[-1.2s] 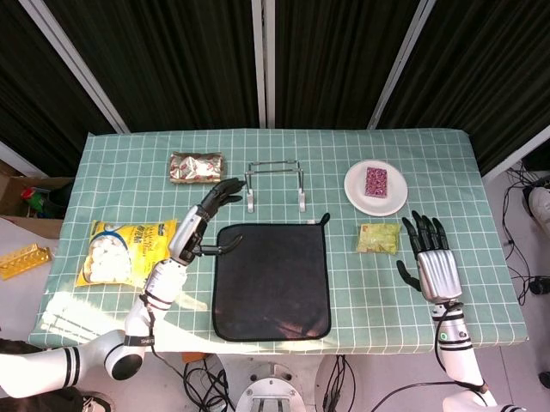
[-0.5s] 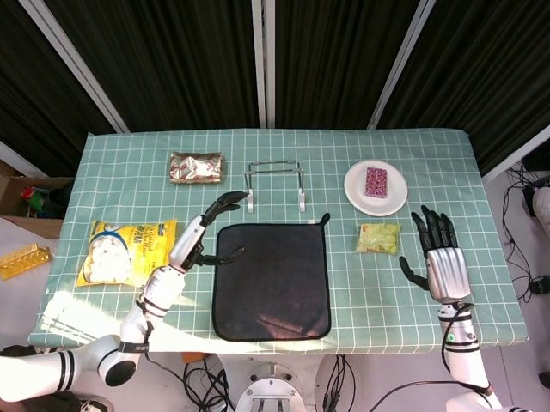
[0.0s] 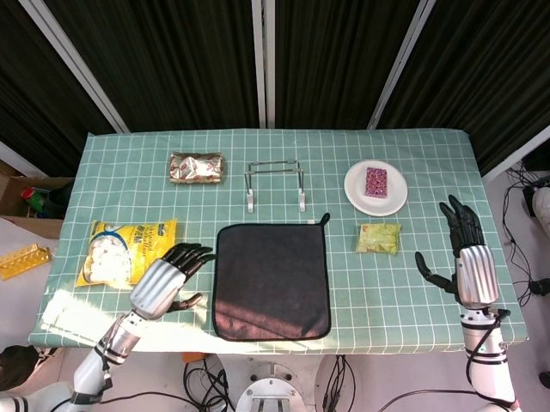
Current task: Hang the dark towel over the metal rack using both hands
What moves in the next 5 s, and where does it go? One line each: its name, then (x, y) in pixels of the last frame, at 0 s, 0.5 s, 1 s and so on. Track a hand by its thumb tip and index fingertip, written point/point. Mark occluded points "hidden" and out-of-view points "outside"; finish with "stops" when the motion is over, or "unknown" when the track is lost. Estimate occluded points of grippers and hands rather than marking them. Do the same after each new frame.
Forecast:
dark towel with blue underside: (272, 282) (272, 282) (272, 282) (272, 282) (272, 282) (273, 282) (276, 279) (279, 272) (281, 268) stops
left robot hand: (202, 295)/(216, 256) (201, 324)/(219, 287) (215, 347)/(233, 311) (223, 339)/(237, 306) (223, 337)/(235, 312) (225, 336)/(232, 318) (241, 314)/(245, 300) (254, 287)/(257, 276) (260, 275)/(262, 265) (263, 268)/(266, 257) (262, 267)/(265, 256)
right robot hand: (418, 252)/(441, 203) (421, 257)/(446, 206) (422, 263)/(448, 211) (427, 264)/(452, 213) (427, 264)/(450, 215) (430, 264)/(454, 215) (415, 295)/(423, 250) (365, 333)/(358, 284) (341, 336)/(333, 294) (326, 331)/(320, 297) (327, 329)/(323, 311)

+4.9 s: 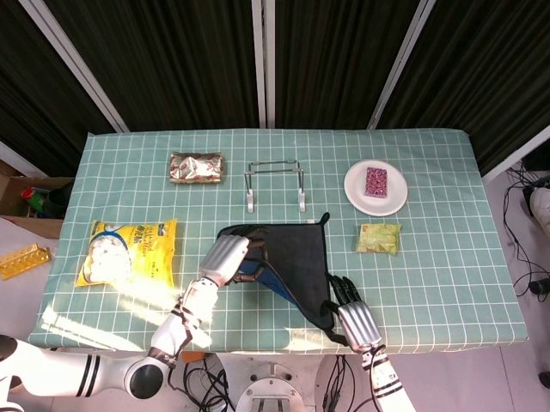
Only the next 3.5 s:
dark towel with blue underside: (283, 265) (283, 263) (279, 249) (267, 197) (260, 166) (271, 190) stops
left robot hand: (262, 268)/(266, 257) (260, 265)/(262, 255) (248, 241)/(252, 231) (209, 173)/(213, 161) (196, 138)/(198, 127) (211, 142)/(185, 103) (215, 140)/(190, 103) (142, 253)/(123, 201)
right robot hand: (327, 330)/(322, 312) (327, 324)/(326, 308) (338, 275)/(337, 264) (327, 198)/(324, 179) (320, 144)/(318, 129) (314, 138)/(322, 86) (316, 154)/(326, 100) (411, 281)/(422, 228)

